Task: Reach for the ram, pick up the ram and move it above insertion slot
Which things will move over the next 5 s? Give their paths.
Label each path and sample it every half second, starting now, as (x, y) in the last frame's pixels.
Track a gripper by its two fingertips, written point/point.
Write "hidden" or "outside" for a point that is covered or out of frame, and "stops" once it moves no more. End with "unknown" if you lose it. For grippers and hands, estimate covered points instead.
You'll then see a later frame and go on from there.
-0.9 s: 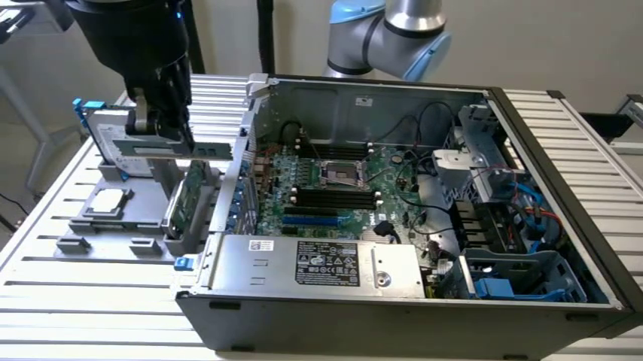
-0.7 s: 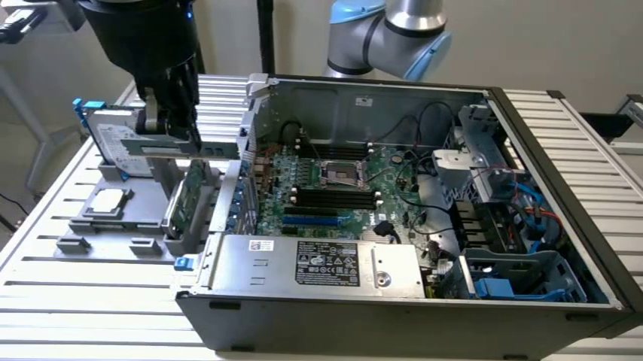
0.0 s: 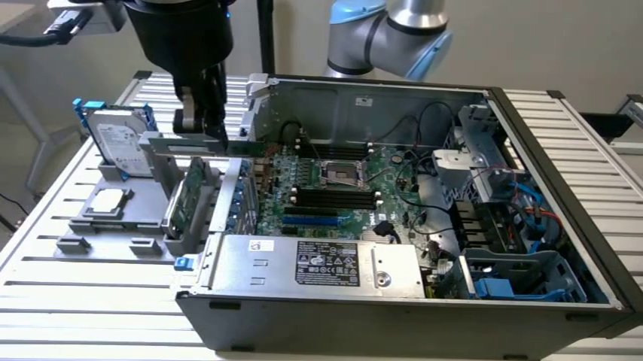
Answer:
green RAM stick: (208, 147) (227, 146) (246, 145) (265, 144) (283, 142) (298, 139) (311, 135) (322, 130) (329, 123) (334, 116) (335, 111)
gripper: (224, 148)/(224, 150) (244, 147)/(243, 149) (263, 147)/(263, 149) (282, 146)/(282, 148) (300, 144)/(300, 146) (314, 141)/(314, 143) (327, 137)/(327, 139) (338, 133)/(338, 135) (344, 126)/(345, 128) (348, 119)/(348, 120) (350, 111)/(351, 113)

